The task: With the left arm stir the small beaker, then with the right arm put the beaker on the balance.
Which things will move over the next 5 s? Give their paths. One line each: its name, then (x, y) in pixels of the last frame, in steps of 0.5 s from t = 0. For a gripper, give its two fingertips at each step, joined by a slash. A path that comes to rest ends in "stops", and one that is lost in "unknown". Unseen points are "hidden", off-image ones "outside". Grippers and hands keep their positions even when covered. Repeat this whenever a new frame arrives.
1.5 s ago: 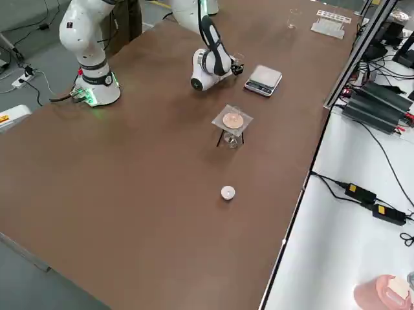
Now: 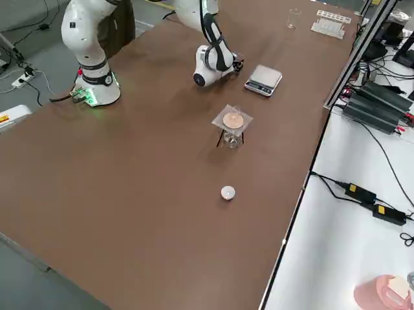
small glass beaker: (237, 63) (244, 61) (250, 59) (256, 60) (260, 64) (264, 69) (266, 71) stops
black robot gripper: (243, 65)/(234, 59) (249, 63)/(240, 58) (256, 62)/(246, 56) (262, 63)/(252, 57) (266, 67)/(256, 61) (269, 72)/(261, 65) (271, 75)/(263, 68) (272, 77)/(263, 69) (273, 77)/(263, 68) (274, 77)/(264, 66) (276, 75)/(265, 64)

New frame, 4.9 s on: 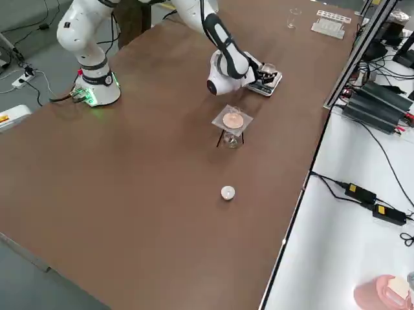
black robot gripper: (276, 76)/(264, 65) (277, 68)/(269, 60) (279, 60)/(273, 55) (280, 55)/(276, 52) (279, 55)/(274, 52) (277, 55)/(272, 52) (271, 53)/(266, 49) (256, 50)/(254, 41) (238, 45)/(237, 35) (222, 45)/(222, 35) (211, 54)/(210, 43)

